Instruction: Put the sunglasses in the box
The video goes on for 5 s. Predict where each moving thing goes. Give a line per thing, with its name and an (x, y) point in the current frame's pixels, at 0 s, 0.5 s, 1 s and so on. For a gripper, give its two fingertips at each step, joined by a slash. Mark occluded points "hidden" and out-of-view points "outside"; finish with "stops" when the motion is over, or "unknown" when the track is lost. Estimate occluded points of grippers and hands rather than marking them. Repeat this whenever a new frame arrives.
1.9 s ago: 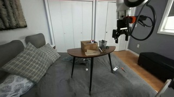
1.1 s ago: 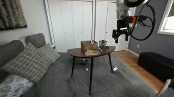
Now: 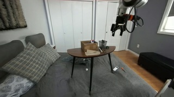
gripper: (120, 36)/(113, 36) (115, 33)/(109, 34) (111, 34)/(106, 34) (111, 34)/(106, 34) (111, 34)/(106, 34) (108, 35)/(103, 35) (105, 37)/(101, 37) (105, 39)/(100, 38) (104, 40)/(100, 39) stops

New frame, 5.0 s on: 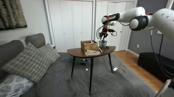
black sunglasses: (103, 44) (103, 44) (103, 44) (102, 44) (102, 43) (102, 41) (102, 38) (102, 35) (100, 35) (97, 36) (93, 37)
gripper: (103, 40)/(101, 39) (103, 40)/(101, 40) (103, 40)/(102, 40) (103, 40)/(102, 40) (103, 39)/(102, 39) (103, 37)/(102, 37) (103, 34)/(103, 34) (102, 31)/(102, 31) (101, 30)/(100, 30) (98, 31)/(97, 31) (95, 33)/(95, 33)

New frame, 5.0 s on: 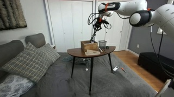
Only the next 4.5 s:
black sunglasses: (93, 37) (91, 39) (90, 40) (89, 41) (87, 41) (87, 62) (87, 63) stops
gripper: (95, 33)/(95, 33) (94, 36)/(93, 35) (94, 37)/(93, 37) (93, 39)/(92, 38) (93, 39)/(92, 38) (94, 38)/(91, 35) (97, 36)/(92, 33) (100, 31)/(95, 29) (104, 30)/(98, 29) (107, 29)/(103, 29)

